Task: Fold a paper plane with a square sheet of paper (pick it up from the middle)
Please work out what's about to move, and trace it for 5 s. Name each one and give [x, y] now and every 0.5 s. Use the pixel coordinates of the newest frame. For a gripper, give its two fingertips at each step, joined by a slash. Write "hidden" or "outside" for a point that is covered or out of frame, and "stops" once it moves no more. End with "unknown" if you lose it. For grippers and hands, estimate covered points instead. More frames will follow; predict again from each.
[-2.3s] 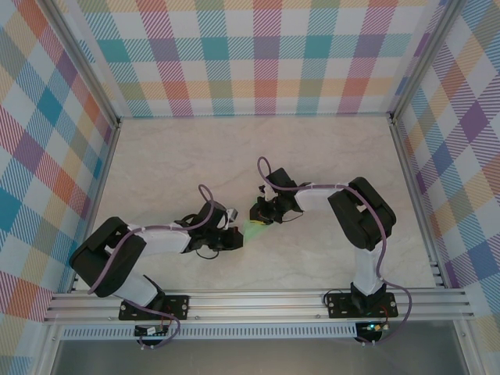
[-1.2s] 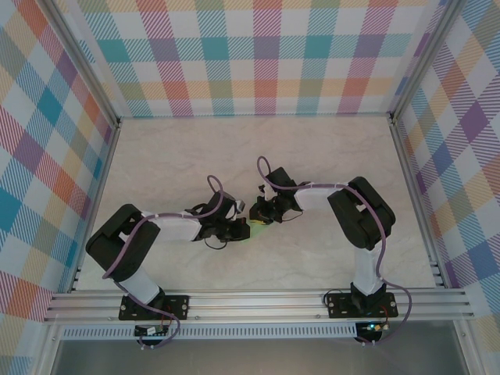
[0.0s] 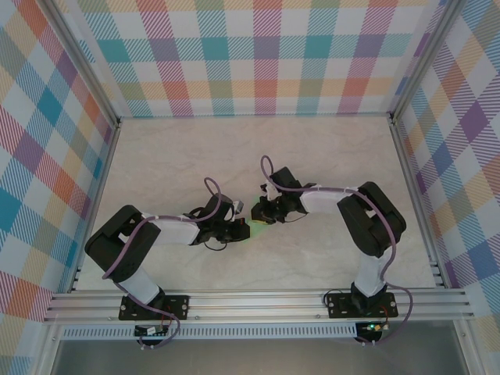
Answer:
robot's left gripper: [249, 234]/[249, 234] [249, 234]/[249, 234] [249, 234]/[249, 234] [249, 234]/[249, 234] [249, 234]/[249, 234] [249, 234]/[249, 234] [247, 231]/[248, 231] [245, 239]/[246, 239] [233, 245]/[235, 245] [255, 227]/[255, 227] [255, 229]/[255, 229]
robot's right gripper: [251, 219]/[253, 220] [255, 213]/[257, 214] [260, 205]/[263, 206] [270, 192]/[273, 193] [272, 186]/[275, 188] [258, 210]/[260, 211] stops

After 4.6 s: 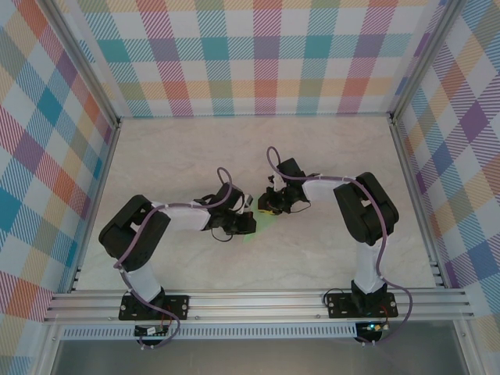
robot's right gripper: [259, 209]/[261, 210] [256, 211]/[258, 212] [264, 199]/[267, 200] [273, 190]/[277, 193] [273, 212]/[282, 216] [266, 215]/[276, 220] [264, 217]/[273, 223] [263, 215]/[272, 221] [260, 213]/[268, 219] [255, 215]/[261, 219] [255, 216]/[257, 217]

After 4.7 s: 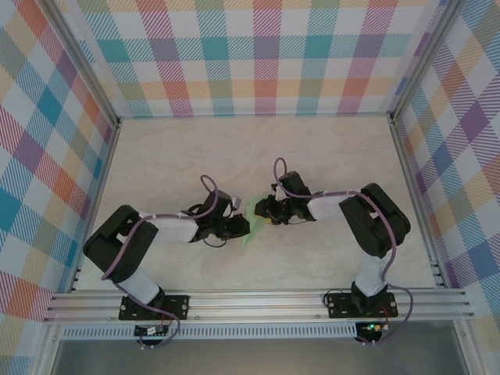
green folded paper: [256, 218] [263, 212] [275, 215] [283, 226] [272, 228] [264, 230] [265, 229] stops
robot's left gripper: [248, 230]/[249, 230] [247, 226]/[249, 225] [217, 213]/[221, 212] [201, 215]/[206, 214] [203, 219]/[209, 218] [225, 229]/[232, 227] [242, 233]/[249, 232] [248, 233]/[255, 232] stops
robot's right gripper: [254, 214]/[259, 218] [257, 216]/[257, 216] [282, 205]/[283, 205] [267, 225]/[272, 223] [253, 227]/[270, 222] [274, 235]/[274, 235] [272, 234]/[272, 234] [277, 235]/[278, 235] stops

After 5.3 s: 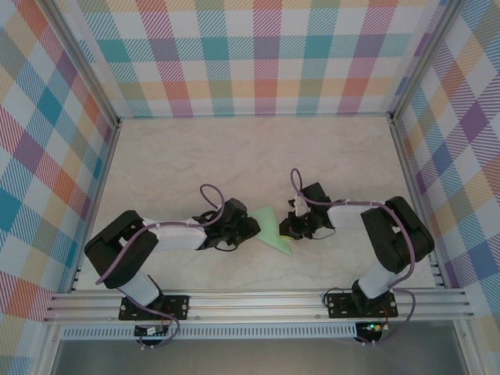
robot's left gripper: [249, 235]/[258, 230] [252, 236]/[260, 231] [253, 235]/[262, 230] [256, 234]/[262, 230] [260, 230]/[264, 228] [265, 225]/[265, 225] stops
robot's right gripper: [279, 234]/[279, 234] [279, 234]/[280, 234] [279, 234]/[280, 234] [279, 234]/[280, 234] [279, 234]/[280, 234] [282, 229]/[284, 230] [282, 234]/[284, 235] [280, 229]/[285, 230] [274, 244]/[283, 240] [267, 245]/[274, 237] [269, 243]/[274, 238]

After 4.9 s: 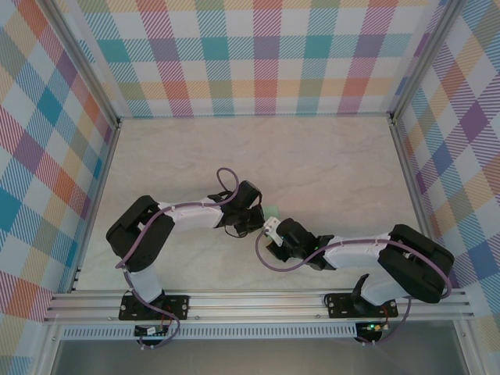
robot's left gripper: [262, 225]/[262, 225] [263, 224]/[263, 224] [249, 218]/[260, 212] [241, 218]/[251, 213] [249, 220]/[257, 217] [260, 223]/[266, 220] [266, 221]/[272, 218] [270, 219]/[276, 216] stops
robot's right gripper: [269, 244]/[274, 238] [272, 240]/[272, 239] [268, 238]/[268, 238] [267, 236]/[267, 236] [272, 232]/[272, 232] [275, 233]/[275, 233] [276, 233]/[276, 233] [277, 234]/[277, 234] [276, 233]/[289, 235] [280, 232]/[289, 234] [282, 233]/[288, 234]

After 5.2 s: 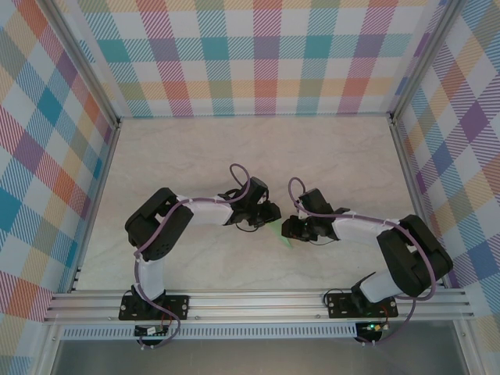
robot's right gripper: [282, 233]/[288, 234] [283, 235]/[290, 236] [284, 239]/[288, 239] [284, 241]/[289, 242] stops

